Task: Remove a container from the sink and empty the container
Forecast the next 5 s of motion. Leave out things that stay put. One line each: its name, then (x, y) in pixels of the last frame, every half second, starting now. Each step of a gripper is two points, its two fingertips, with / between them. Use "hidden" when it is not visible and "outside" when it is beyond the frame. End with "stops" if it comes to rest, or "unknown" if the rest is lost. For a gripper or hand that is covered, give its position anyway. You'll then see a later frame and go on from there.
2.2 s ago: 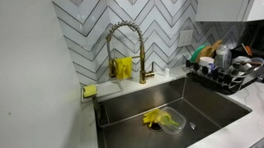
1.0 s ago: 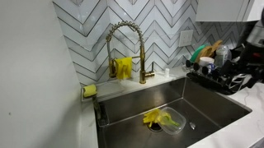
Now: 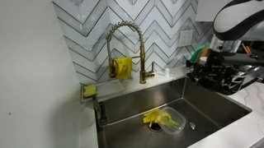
clear plastic container: (171, 120) (171, 120) (171, 120) (171, 120) (171, 120) (171, 120) (171, 120) (168, 119) (164, 118) (164, 115) (165, 113)
clear plastic container: (171, 121) (171, 121) (171, 121) (171, 121) (171, 121) (171, 121) (171, 121) (168, 120) (164, 119) (164, 116) (165, 114)
green measuring scoop: (169, 121) (169, 121) (169, 121) (169, 121) (169, 121) (169, 121) (169, 121) (167, 120) (165, 118) (164, 114) (165, 112)
gripper: (216, 86)/(197, 85) (200, 89)/(186, 92) (185, 92)/(174, 96) (185, 99)/(174, 103) (185, 106)/(175, 110) (181, 108)/(172, 111) (178, 109)/(170, 112) (174, 111)/(172, 112) (172, 111)/(171, 112) (170, 108)/(169, 108) (172, 105)/(171, 105)

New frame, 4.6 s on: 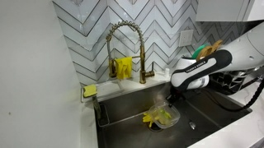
clear plastic container: (164, 114) (165, 113) (165, 117) (165, 120) (165, 120) (165, 117) (167, 110) (169, 103) (176, 94) (186, 90) (204, 86)
clear plastic container: (164, 115) (165, 114) (165, 117) (165, 121) stops
green measuring scoop: (165, 113) (165, 112) (165, 115) (165, 118) (164, 118) (164, 116) (165, 110) (165, 104) (171, 95) (181, 92) (199, 89)
gripper: (171, 107)/(170, 107) (172, 105)/(171, 105) (171, 110)/(170, 110) (169, 109)/(168, 110) (167, 108)/(166, 108) (167, 108)/(166, 108) (167, 108)/(166, 109) (171, 94)/(171, 95) (179, 84)/(178, 84) (184, 80)/(183, 80) (211, 74)/(210, 74)

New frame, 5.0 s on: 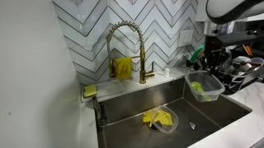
clear plastic container: (204, 86) (211, 88) (236, 91) (249, 93) hidden hidden hidden hidden hidden hidden (259, 86)
green measuring scoop: (199, 89) (206, 92) (230, 94) (246, 96) hidden hidden hidden hidden hidden hidden (253, 100)
gripper: (211, 74)/(210, 74) (220, 76)/(218, 76) (249, 80)/(247, 80) outside outside outside outside outside outside outside outside

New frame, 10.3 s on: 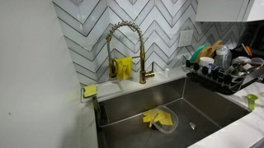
green measuring scoop: (251, 101) (251, 101) (251, 101) (251, 100) (252, 96) hidden hidden hidden hidden hidden hidden
gripper: outside outside/(258, 89) outside/(251, 93) (257, 101)/(250, 98) (257, 94)/(255, 93) outside outside outside outside outside outside

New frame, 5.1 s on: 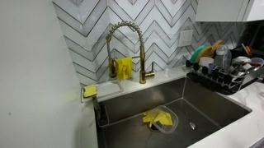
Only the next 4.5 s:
green measuring scoop: hidden (262, 36) (262, 38) (260, 39) (257, 42) (250, 52) stops
gripper: outside outside outside outside/(262, 37) outside/(259, 40) outside/(259, 39) outside/(256, 52) outside/(254, 50) outside outside

